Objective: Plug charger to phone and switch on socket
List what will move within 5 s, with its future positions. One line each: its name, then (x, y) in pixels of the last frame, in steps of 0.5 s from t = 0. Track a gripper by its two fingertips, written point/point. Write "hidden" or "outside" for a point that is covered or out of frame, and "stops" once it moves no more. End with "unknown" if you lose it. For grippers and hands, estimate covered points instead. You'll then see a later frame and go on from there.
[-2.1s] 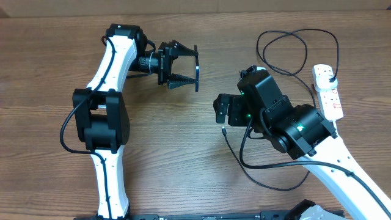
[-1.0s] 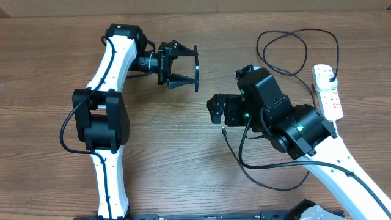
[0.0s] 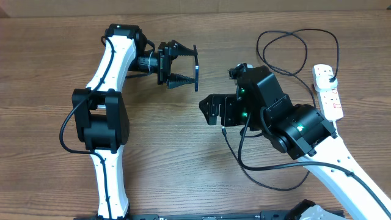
robot's right gripper: (202, 105)/(232, 102) (195, 101)/(224, 96) (197, 93)/(227, 91) (189, 88)/(219, 86) (193, 82)/(225, 82) (183, 84)/(213, 81) (186, 80)/(211, 78) (189, 75)/(210, 74) (189, 74)/(210, 73) (187, 77)/(207, 76) (190, 72)/(206, 72)

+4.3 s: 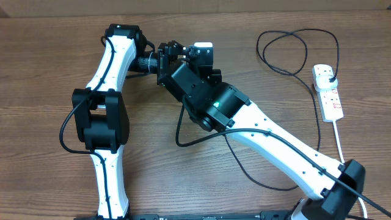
robot's right gripper: (188, 75)/(208, 75) (190, 73)/(207, 73) (189, 74)/(202, 74) (191, 73)/(200, 73) (193, 73)/(200, 73) (195, 73)/(199, 73) (198, 73)/(198, 73) (202, 71)/(202, 71) (213, 67)/(213, 67) (208, 70)/(208, 70) (205, 71)/(205, 71)

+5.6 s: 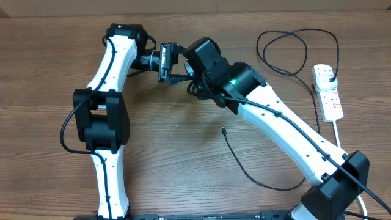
Galaxy smartphone: (195, 67) (195, 67) (195, 67) (195, 67) (196, 67) (198, 68) (194, 65) (189, 61) (181, 56) (181, 53) (181, 53)
robot's left gripper: (196, 77)/(199, 56) (198, 77)/(200, 60) (198, 76)/(200, 62) (198, 72)/(199, 67) (199, 71)/(199, 69) (199, 67)/(199, 66) (195, 73)/(195, 73) (190, 64)/(190, 64) (183, 58)/(183, 58) stops
robot's right gripper: (201, 73)/(201, 73) (201, 73)/(201, 73) (201, 73)/(201, 73) (200, 73)/(200, 74) (197, 66)/(199, 82) (205, 52)/(215, 81) (271, 74)/(298, 96) (277, 76)/(307, 96) stops

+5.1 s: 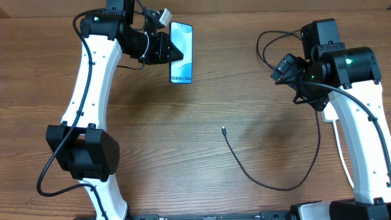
Galaxy smartphone: (181, 53) (178, 54) (173, 55) stops
robot's left gripper: (183, 57)/(183, 57) (180, 58)/(181, 58) (173, 59)/(174, 59) stops
robot's right gripper: (277, 76)/(307, 95) (274, 66)/(302, 86) (249, 91)/(278, 105) (230, 126)/(254, 131) (222, 140)/(245, 140) (218, 137)/(234, 133) (222, 135)/(235, 131) (223, 137)/(234, 134) (225, 135)/(232, 133) stops

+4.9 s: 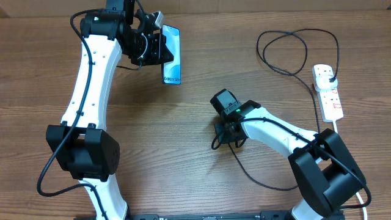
Galaxy smartphone: (171, 54) (171, 54) (173, 53) (186, 42) (197, 34) (203, 37) stops
black charger cable plug: hidden hidden hidden hidden (203, 92) (203, 88) (204, 79) stops
robot's left gripper: (173, 58)/(173, 58) (173, 57)/(173, 57) (174, 56)/(175, 56) (195, 42)/(195, 42) (199, 40)/(199, 40) (202, 42)/(202, 42) (207, 45)/(207, 45) stops
robot's right gripper: (226, 136)/(230, 135) (227, 136)/(228, 135) (227, 136)/(227, 136) (214, 111)/(214, 111) (207, 97)/(207, 97) (203, 96)/(203, 96) (205, 87)/(205, 87) stops

